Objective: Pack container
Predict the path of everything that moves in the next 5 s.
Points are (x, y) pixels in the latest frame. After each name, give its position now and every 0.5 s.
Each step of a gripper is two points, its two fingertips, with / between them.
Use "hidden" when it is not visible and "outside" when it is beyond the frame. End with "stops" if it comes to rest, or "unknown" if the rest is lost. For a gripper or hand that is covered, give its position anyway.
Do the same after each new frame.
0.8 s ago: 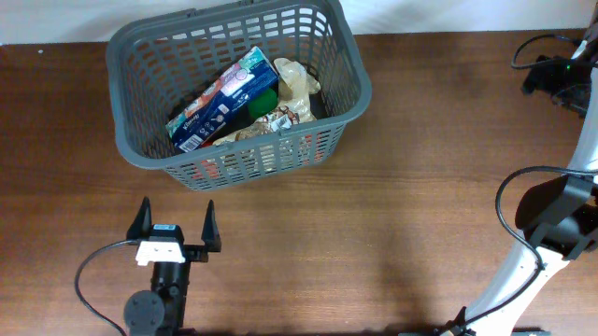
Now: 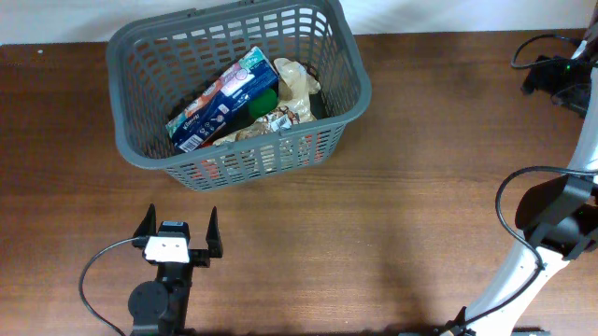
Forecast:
robot's right gripper: (529, 93)/(577, 113) (529, 93)/(577, 113) (529, 93)/(577, 113) (529, 93)/(577, 113) (530, 93)/(578, 113) (527, 70)/(583, 87) (538, 46)/outside (511, 22)/(581, 36) (494, 61)/(561, 72) (474, 121)/(535, 127) (451, 162)/(506, 163)

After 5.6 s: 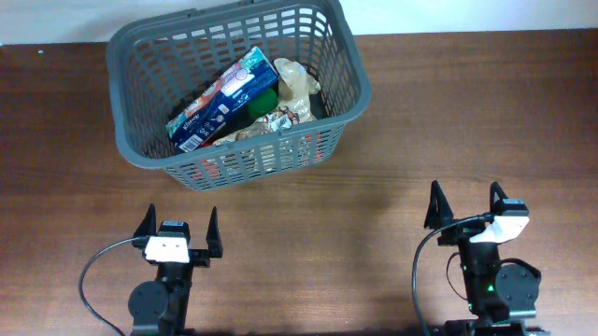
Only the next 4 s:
robot's right gripper: (438, 184)/(489, 184) (437, 188)/(486, 188) (434, 194)/(483, 194) (430, 198)/(480, 196) (426, 202)/(475, 199) stops

